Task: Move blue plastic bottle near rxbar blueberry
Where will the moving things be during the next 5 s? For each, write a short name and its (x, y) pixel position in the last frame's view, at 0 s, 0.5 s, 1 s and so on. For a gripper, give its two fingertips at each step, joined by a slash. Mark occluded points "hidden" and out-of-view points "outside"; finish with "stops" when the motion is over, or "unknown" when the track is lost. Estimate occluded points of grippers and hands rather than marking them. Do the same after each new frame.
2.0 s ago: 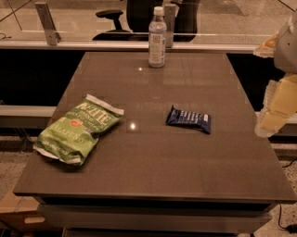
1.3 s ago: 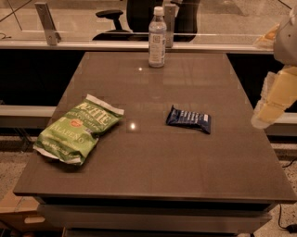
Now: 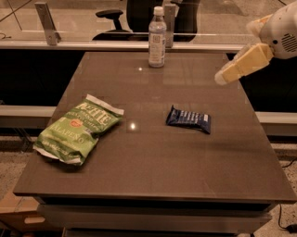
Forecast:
robot gripper: (219, 80)/(248, 27) (214, 75)/(247, 26) (209, 69)/(245, 25) (202, 60)/(244, 21) (191, 45)/(242, 12) (186, 32)/(236, 6) (184, 24)/(230, 6) (180, 19)/(222, 3) (174, 16)/(214, 2) (169, 15)/(208, 2) (164, 16)/(201, 2)

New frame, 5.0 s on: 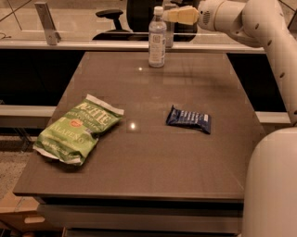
clear plastic bottle with white cap: (157, 39) (157, 39) (157, 39) (157, 39) (158, 39) (158, 38) (159, 37) (159, 36) (160, 33) (160, 30) (161, 28)
robot gripper: (164, 16)/(201, 2) (159, 16)/(195, 2) (155, 18)/(187, 2) (152, 19)/(180, 2) (152, 18)/(174, 4) (151, 17)/(168, 6) (154, 14)/(159, 8) (154, 13)/(159, 7) (155, 10)/(160, 5) (156, 7)/(161, 2) (158, 4)/(163, 0)

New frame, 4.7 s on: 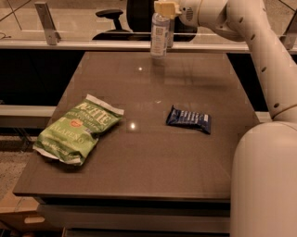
clear plastic bottle with white cap: (160, 30) (161, 28) (165, 27) (170, 27) (173, 30) (177, 35) (180, 44) (184, 54) (189, 66) (194, 74) (196, 75)
robot gripper: (156, 6)/(161, 1) (158, 3)/(163, 0) (163, 2)/(168, 0) (168, 2)/(173, 0) (171, 3)/(177, 0) (174, 6)/(181, 3) (177, 13)/(185, 9) (181, 22)/(189, 18) (188, 34)/(196, 31) (194, 43)/(202, 39) (194, 45)/(202, 41)

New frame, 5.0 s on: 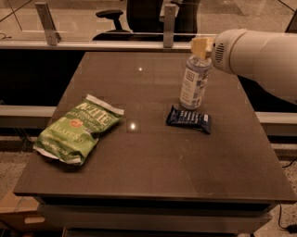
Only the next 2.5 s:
robot gripper: (194, 45)/(202, 41) (190, 43)/(199, 39) (186, 42)/(195, 37) (180, 41)/(195, 35) (167, 42)/(202, 32) (159, 44)/(207, 31)

